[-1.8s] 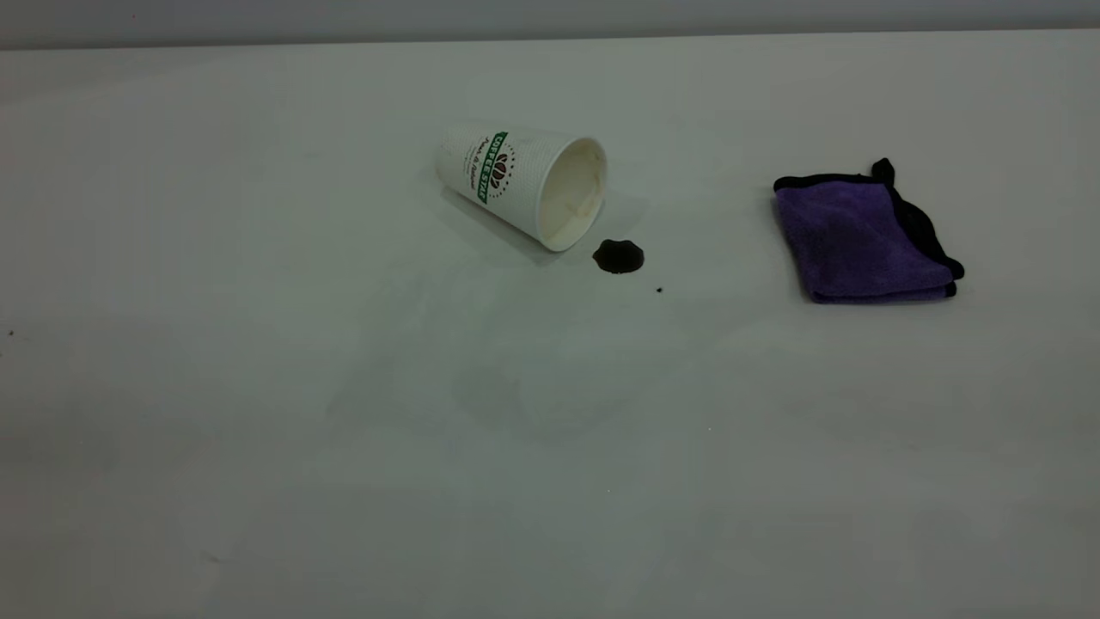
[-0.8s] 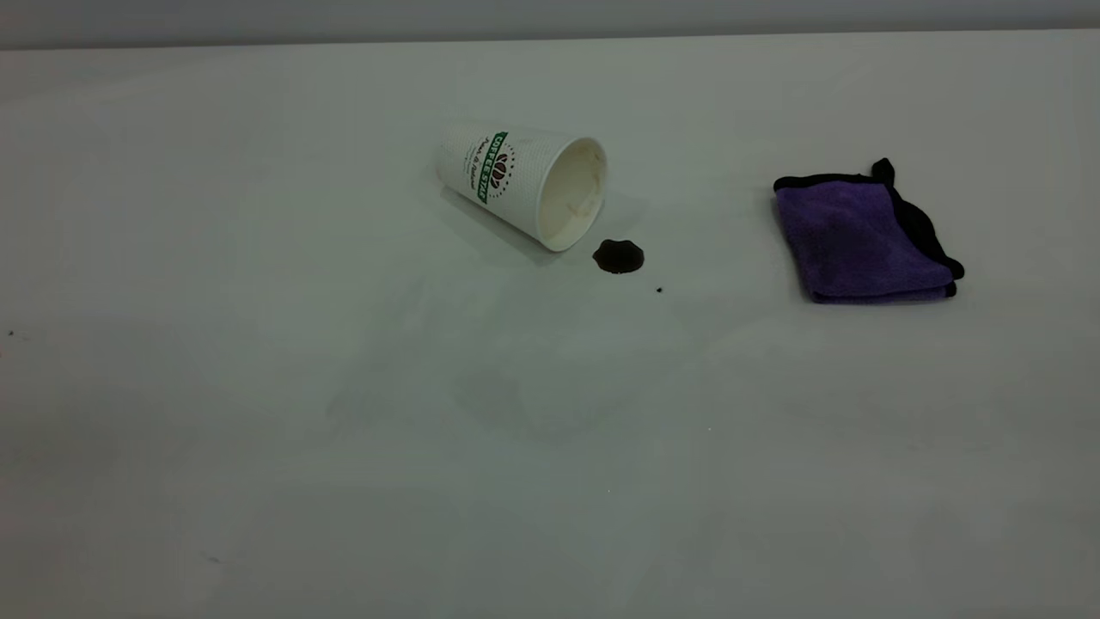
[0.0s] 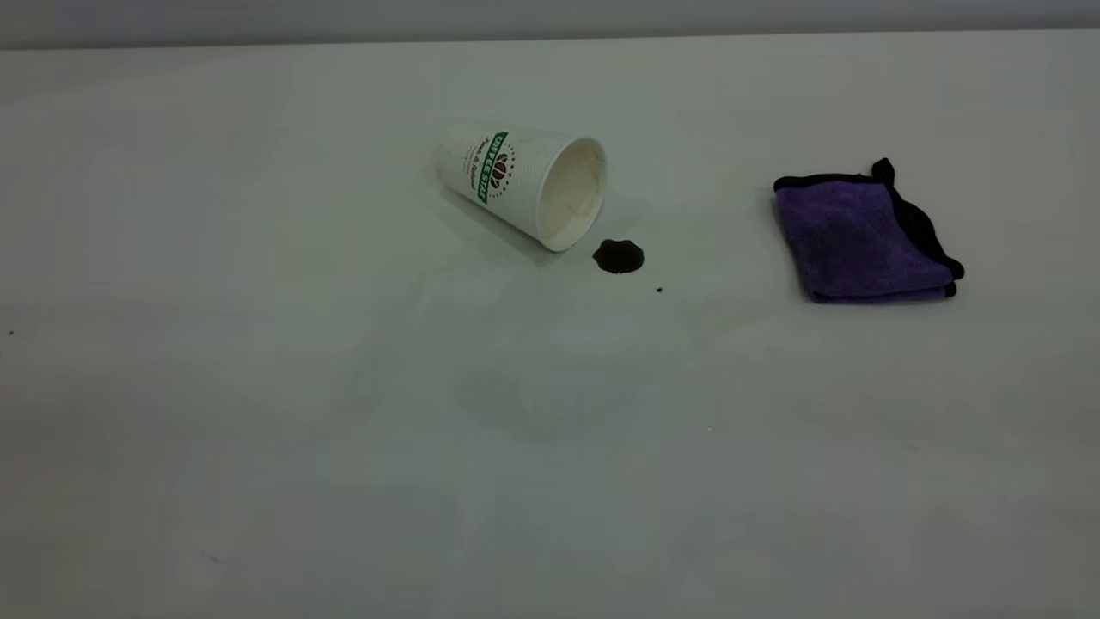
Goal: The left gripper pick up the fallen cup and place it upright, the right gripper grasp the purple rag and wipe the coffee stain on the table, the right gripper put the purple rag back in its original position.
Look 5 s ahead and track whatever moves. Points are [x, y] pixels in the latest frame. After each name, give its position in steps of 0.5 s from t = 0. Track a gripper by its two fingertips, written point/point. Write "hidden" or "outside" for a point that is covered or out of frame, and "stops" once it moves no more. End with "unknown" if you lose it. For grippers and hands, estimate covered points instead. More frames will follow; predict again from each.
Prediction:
white paper cup: [522, 184] [522, 184] [522, 184] [522, 184] [522, 184] [522, 184] [522, 184] [504, 179] [468, 143] [401, 144] [386, 172]
robot's left gripper: outside outside outside/[88, 24] [372, 83]/[445, 126] [546, 62]/[610, 110] [533, 119]/[589, 168] [505, 126]/[558, 175] [482, 132]/[520, 168] [449, 103]/[449, 103] [370, 120]/[370, 120] [337, 152]/[337, 152]

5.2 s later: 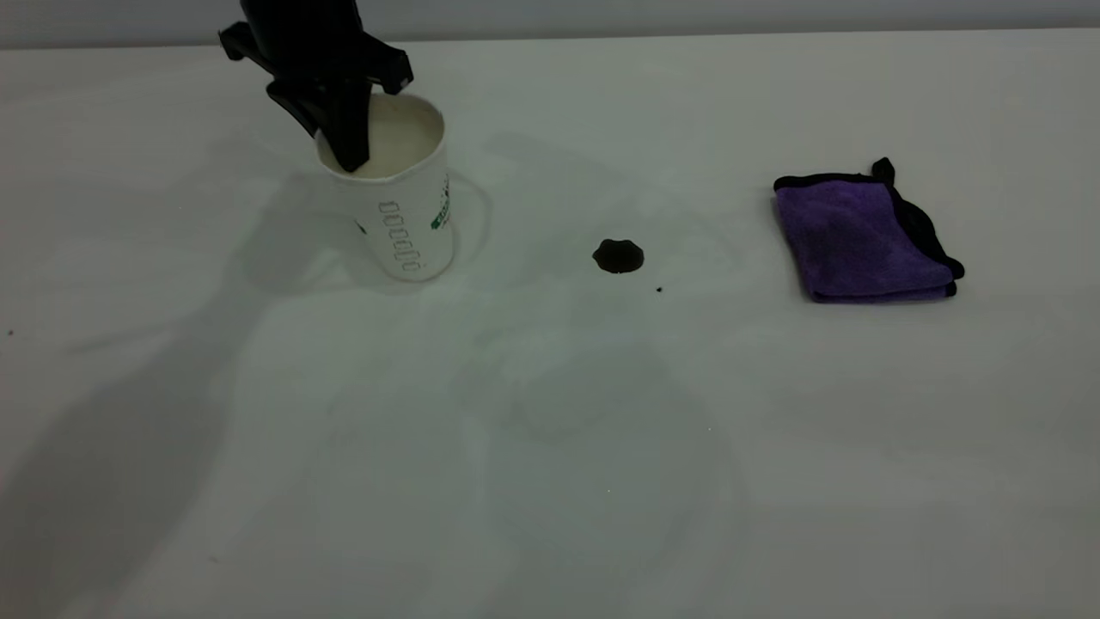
robot's left gripper: [351, 160]/[351, 160] [351, 162]/[378, 168] [320, 43]/[366, 51] outside outside outside outside outside outside outside outside

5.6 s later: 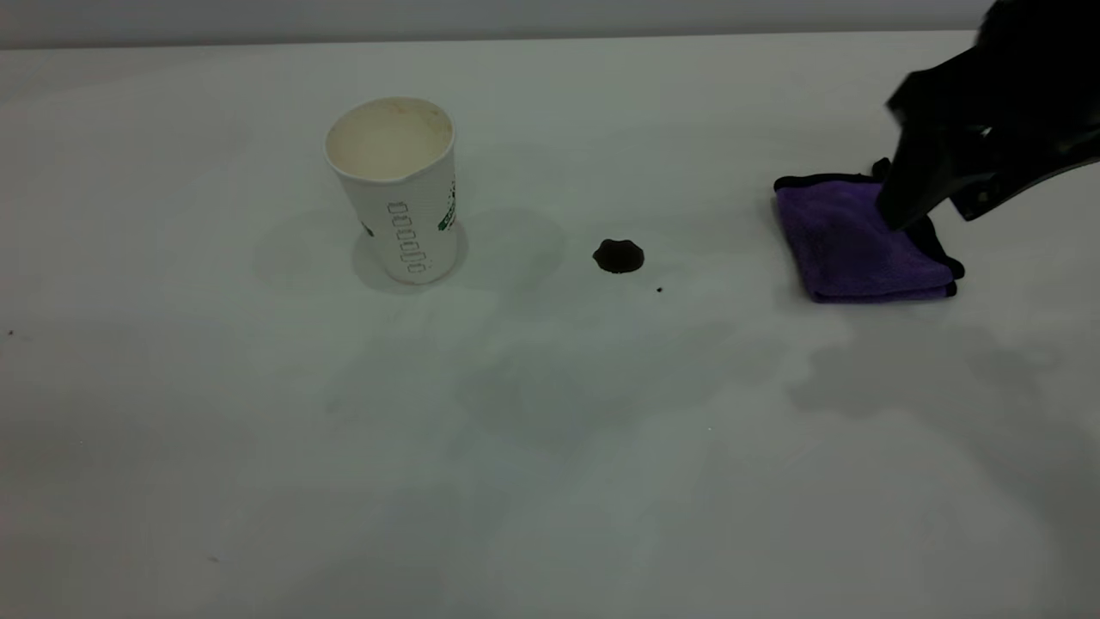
purple rag with black trim: [864, 237] [864, 237] [861, 240] [789, 236] [678, 230] [598, 257] [596, 334] [680, 307] [765, 279] [843, 254] [875, 250]
robot's right gripper: [890, 214]/[962, 205] [863, 202]/[926, 187] [840, 248]/[895, 231] [787, 242]/[792, 241] [683, 223]/[688, 222] [594, 258]/[599, 256] [588, 331]/[593, 329] [738, 230]/[743, 228] [898, 230]/[905, 229] [825, 255]/[862, 249] [877, 257]/[943, 240]

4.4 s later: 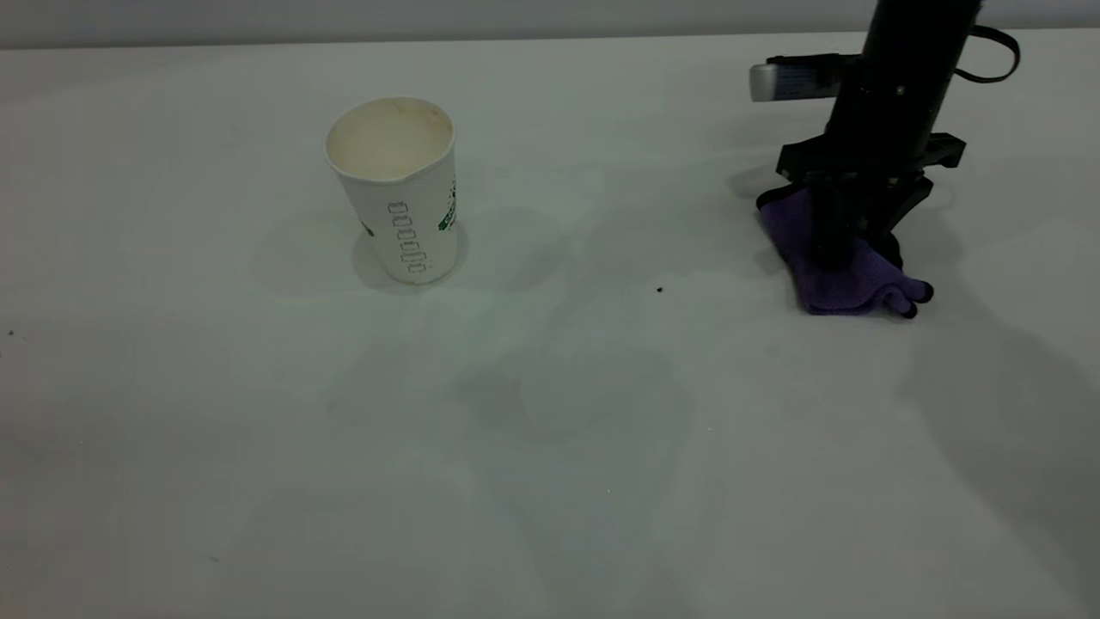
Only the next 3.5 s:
purple rag with black trim: [839, 254] [871, 251] [896, 248] stops
robot's right gripper: [825, 253]/[854, 249] [877, 258]/[943, 240] [885, 99]/[959, 83] outside outside outside outside outside

